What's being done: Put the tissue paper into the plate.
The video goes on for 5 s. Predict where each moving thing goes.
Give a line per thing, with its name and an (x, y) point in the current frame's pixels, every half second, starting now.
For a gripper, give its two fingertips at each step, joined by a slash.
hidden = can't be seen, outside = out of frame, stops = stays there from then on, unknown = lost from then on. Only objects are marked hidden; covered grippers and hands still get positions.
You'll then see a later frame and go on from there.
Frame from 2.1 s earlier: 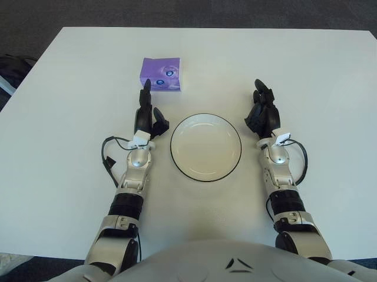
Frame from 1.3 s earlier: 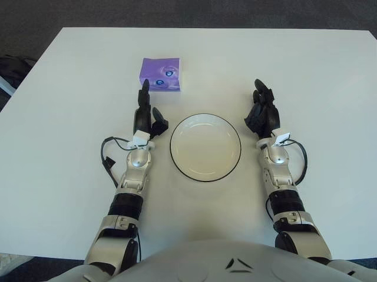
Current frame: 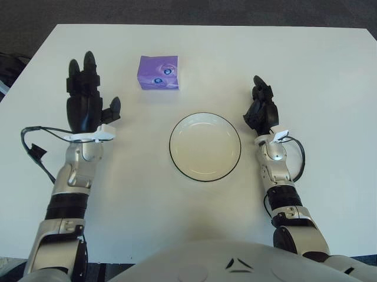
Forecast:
left gripper: (117, 98)/(90, 52) (108, 80)/(75, 24) (115, 66)/(88, 6) (124, 59)/(104, 0) (134, 49)/(121, 0) (145, 49)/(138, 7) (157, 59)/(156, 18) (163, 65)/(164, 27) (168, 70)/(168, 35) (171, 75)/(171, 44) (172, 80)/(173, 51)
right gripper: (257, 100)/(256, 76) (257, 98)/(257, 75) (256, 96)/(256, 73) (255, 94)/(255, 71) (254, 92)/(254, 68) (254, 91)/(253, 67) stops

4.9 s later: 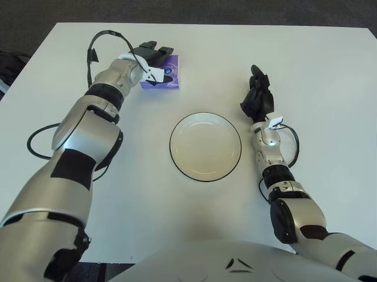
purple tissue pack: (158, 72) (158, 72) (154, 72) (150, 71) (149, 71) (150, 72) (151, 73) (152, 74) (154, 75) (155, 74) (160, 69)
left gripper: (172, 79)/(173, 50) (170, 84)/(172, 56) (161, 83)/(167, 55) (155, 82)/(163, 53) (153, 83)/(162, 53) (153, 85)/(163, 55) (156, 86)/(163, 57) (158, 88)/(164, 59) (161, 89)/(165, 59) (162, 88)/(164, 58) (168, 81)/(164, 51)

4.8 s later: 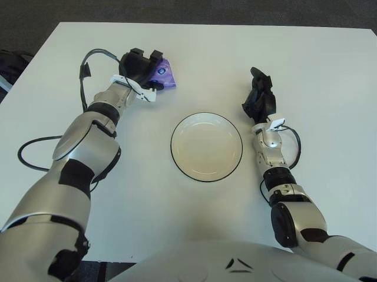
purple tissue pack: (155, 73) (167, 63) (178, 54) (187, 50) (203, 73) (214, 101) (214, 106) (214, 112) (213, 117) (209, 120) (204, 127)
left gripper: (163, 86)/(161, 56) (175, 73)/(169, 42) (183, 64)/(178, 29) (188, 62)/(189, 23) (197, 87)/(209, 50) (202, 114)/(224, 80) (201, 120)/(224, 88) (200, 126)/(224, 96) (199, 131)/(224, 102) (195, 134)/(221, 107) (188, 140)/(216, 114)

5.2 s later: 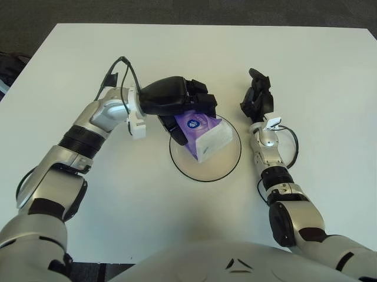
purple tissue pack: (201, 132) (196, 139) (199, 143) (200, 151) (201, 152) (201, 152) (201, 147) stops
left gripper: (185, 143)/(214, 116) (177, 150)/(210, 121) (178, 153)/(213, 123) (176, 155)/(223, 119) (176, 153)/(226, 113) (177, 150)/(226, 107) (178, 137)/(218, 90) (173, 107)/(202, 66) (165, 86)/(188, 49) (158, 79)/(171, 46) (157, 83)/(162, 55)

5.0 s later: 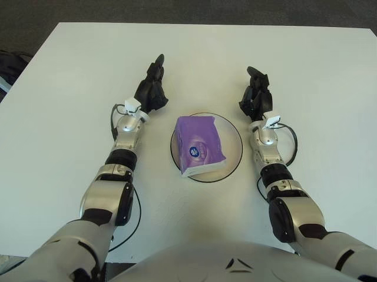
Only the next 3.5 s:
left gripper: (157, 83)/(162, 55) (157, 87)/(153, 62) (161, 88)/(152, 64) (161, 91)/(150, 66) (161, 94)/(150, 69) (160, 100)/(152, 75) (160, 102)/(152, 78) (161, 103)/(152, 79)
right gripper: (249, 86)/(248, 68) (249, 88)/(249, 69) (249, 88)/(248, 69) (250, 90)/(249, 71) (249, 94)/(251, 76) (243, 101)/(249, 84) (240, 105)/(246, 89) (242, 106)/(247, 90)

